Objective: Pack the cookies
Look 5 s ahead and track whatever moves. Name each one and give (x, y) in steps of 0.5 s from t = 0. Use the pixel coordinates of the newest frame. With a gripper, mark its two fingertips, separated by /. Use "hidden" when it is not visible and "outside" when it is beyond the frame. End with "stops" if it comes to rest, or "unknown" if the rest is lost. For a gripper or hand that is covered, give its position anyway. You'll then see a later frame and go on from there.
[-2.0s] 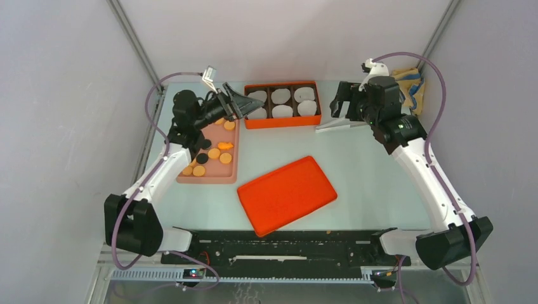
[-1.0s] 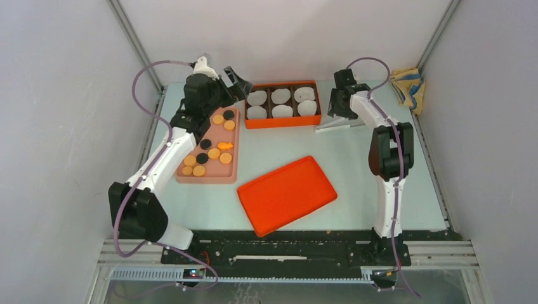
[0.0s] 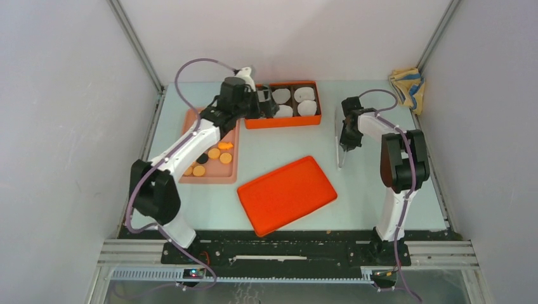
metal tongs: (341, 136) (330, 132) (313, 134) (310, 132) (314, 129) (318, 126) (359, 121) (350, 149) stops
orange lid: (287, 195) (287, 195) (287, 195) (287, 195) (287, 195) (287, 195) (287, 195) (287, 195) (287, 195) (287, 195) (300, 202)
robot's left gripper: (257, 109)/(278, 107) (282, 120)/(302, 122) (290, 128)/(309, 131) (300, 126)/(300, 126) (298, 126)/(298, 126) (288, 122)/(309, 124) (272, 122)/(294, 127) (262, 136)/(285, 139) (255, 158)/(277, 161) (264, 171)/(285, 174) (296, 175)/(316, 181)
robot's right gripper: (346, 150)/(346, 150) (336, 135)/(336, 135) (311, 141)/(311, 141) (311, 137)/(311, 137) (320, 135)/(320, 135) (325, 134)/(325, 134) (364, 135)/(364, 135) (356, 162)/(356, 162) (355, 153)/(369, 154) (326, 157)/(337, 155) (340, 147)/(340, 147)

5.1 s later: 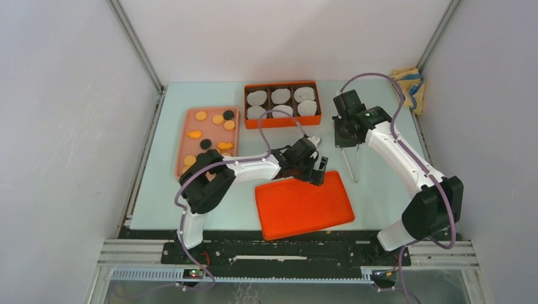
orange box with paper cups: (282, 104) (282, 104) (282, 104) (282, 104) (284, 111) (290, 128) (296, 143) (295, 147) (285, 154) (281, 156) (281, 156)
robot's left gripper: (303, 175)/(323, 181) (294, 162)/(315, 168) (241, 141)/(266, 142) (224, 140)/(251, 140) (222, 143)/(248, 142) (236, 139)/(259, 141) (257, 132)/(279, 135) (255, 153)/(276, 153) (250, 177)/(271, 175) (243, 139)/(253, 137) (219, 115)/(219, 115)
robot's right gripper: (342, 146)/(342, 146) (333, 116)/(333, 116) (294, 117)/(294, 117) (300, 107)/(300, 107) (302, 127)/(302, 127) (310, 161)/(310, 161) (317, 170)/(317, 170) (318, 168)/(318, 168) (321, 170)/(321, 170) (318, 157)/(318, 157) (308, 134)/(308, 134)

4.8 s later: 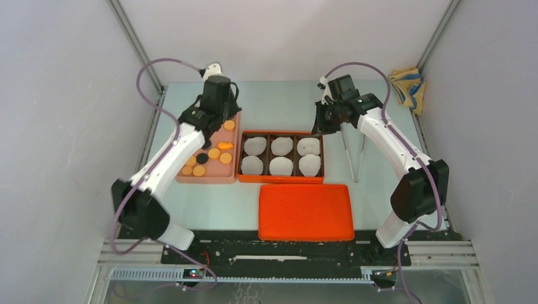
metal tongs: (354, 149) (354, 149) (354, 149) (365, 150) (380, 151) (386, 152) stops
orange box with paper cups: (281, 156) (281, 156) (282, 156) (302, 156) (327, 157) (333, 158) (326, 159) (304, 164) (288, 167) (255, 177) (250, 179)
orange lid: (305, 212) (305, 212) (305, 212) (305, 212) (305, 212) (305, 213) (304, 215) (303, 223) (303, 223) (311, 221) (313, 221)
pink cookie tray: (208, 144) (208, 144) (211, 144) (231, 141) (255, 139) (263, 135) (264, 122) (260, 118) stops
round black cookie: (206, 144) (206, 144) (208, 144) (229, 140) (253, 136) (260, 132) (261, 118) (255, 113) stops
round golden cookie: (214, 154) (214, 154) (216, 153) (236, 150) (258, 148) (264, 144) (264, 129) (257, 125) (253, 124) stops
robot's left gripper: (233, 103)/(233, 103) (181, 141)/(181, 141) (174, 150)/(174, 150) (197, 135)/(197, 135) (240, 118)/(240, 118) (247, 158)/(247, 158) (247, 136)/(247, 136) (237, 129)/(237, 129) (231, 111)/(231, 111) (216, 106)/(216, 106) (228, 134)/(228, 134)
robot's right gripper: (312, 135)/(312, 135) (304, 141)/(304, 141) (301, 149)/(301, 149) (304, 148)/(304, 148) (307, 164)/(307, 164) (301, 172)/(301, 172) (289, 180)/(289, 180) (270, 194)/(270, 194) (252, 197)/(252, 197) (236, 215)/(236, 215) (262, 180)/(262, 180)

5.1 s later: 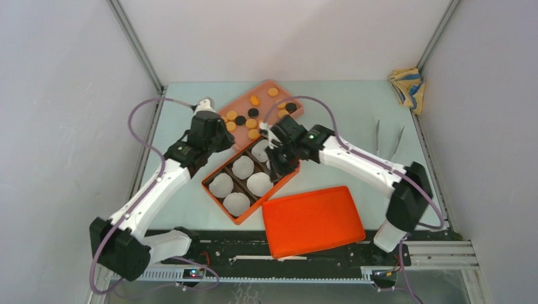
metal tongs: (386, 152) (386, 152) (386, 152) (386, 152) (386, 152) (386, 152) (386, 152) (386, 152) (380, 143) (352, 126) (356, 129)
orange lid: (313, 221) (313, 221) (319, 205) (324, 192) (324, 192) (325, 193) (333, 200) (335, 203) stops
pink cookie tray: (257, 117) (257, 117) (257, 117) (257, 117) (257, 117) (261, 118) (283, 124) (296, 130) stops
round black cookie: (253, 113) (253, 113) (253, 113) (253, 113) hidden hidden hidden (297, 124) stops
robot's left gripper: (233, 137)/(233, 137) (256, 152)/(256, 152) (255, 159)/(255, 159) (263, 125)/(263, 125) (273, 111)/(273, 111) (276, 121)/(276, 121) (300, 136)/(300, 136) (298, 148)/(298, 148) (290, 142)/(290, 142) (285, 143)/(285, 143) (284, 145)/(284, 145)
robot's right gripper: (271, 182)/(271, 182) (311, 223)/(311, 223) (320, 203)/(320, 203) (319, 170)/(319, 170) (331, 141)/(331, 141) (339, 138)/(339, 138) (364, 140)/(370, 144) (376, 158)/(384, 161) (374, 150)/(374, 150) (346, 132)/(347, 132) (349, 138)/(360, 138)

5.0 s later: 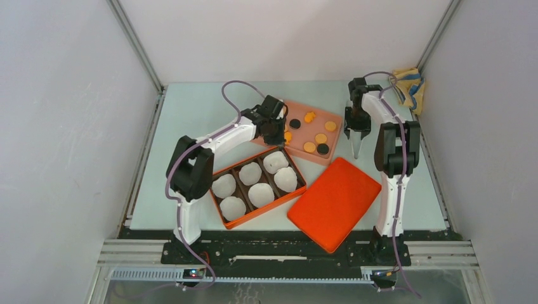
metal tongs: (356, 129) (357, 129) (357, 129) (356, 125) (338, 128) (310, 140) (308, 136) (311, 135) (308, 138) (307, 136) (285, 153)
round black cookie: (295, 123) (295, 123) (295, 123) (295, 123) (295, 123) (295, 123) (295, 123) (295, 123) (296, 123) (295, 122) (265, 139)
robot's left gripper: (284, 145)/(284, 145) (284, 146)/(284, 146) (284, 146)/(284, 146) (286, 130)/(286, 130) (291, 91)/(291, 91) (302, 104)/(302, 104) (298, 125)/(298, 125) (272, 113)/(272, 113) (265, 123)/(265, 123) (258, 124)/(258, 124) (210, 132)/(230, 123)
robot's right gripper: (349, 138)/(360, 138) (348, 144)/(367, 148) (347, 136)/(364, 140) (354, 141)/(360, 142) (329, 131)/(335, 131) (304, 145)/(309, 144) (309, 140)/(314, 138) (310, 140)/(319, 138) (305, 143)/(314, 141) (306, 140)/(314, 138) (281, 160)/(288, 155)

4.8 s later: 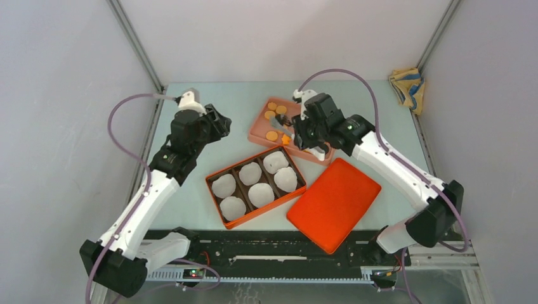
metal tongs: (298, 137) (262, 181) (248, 186) (248, 182) (276, 147) (291, 139) (297, 138) (298, 137) (288, 141) (271, 177) (270, 175)
round black cookie: (281, 119) (236, 175) (225, 183) (225, 187) stops
round golden cookie: (282, 129) (282, 129) (282, 129) (282, 129) hidden (282, 128) (284, 125) (286, 124) (265, 116) (252, 164) (252, 172)
robot's left gripper: (219, 123)/(230, 120) (209, 133)/(229, 124) (207, 134)/(228, 125) (210, 135)/(230, 126) (211, 132)/(231, 124) (214, 133)/(234, 124) (214, 132)/(233, 124) (214, 132)/(233, 124) (209, 131)/(229, 122) (205, 132)/(225, 122) (204, 133)/(224, 123)
robot's right gripper: (296, 143)/(304, 139) (262, 190)/(268, 184) (249, 193)/(255, 187) (247, 192)/(256, 183) (273, 156)/(283, 149) (289, 148)/(299, 144) (298, 143)/(308, 140) (298, 142)/(304, 140) (287, 143)/(294, 139) (272, 185)/(278, 180) (269, 185)/(279, 178)

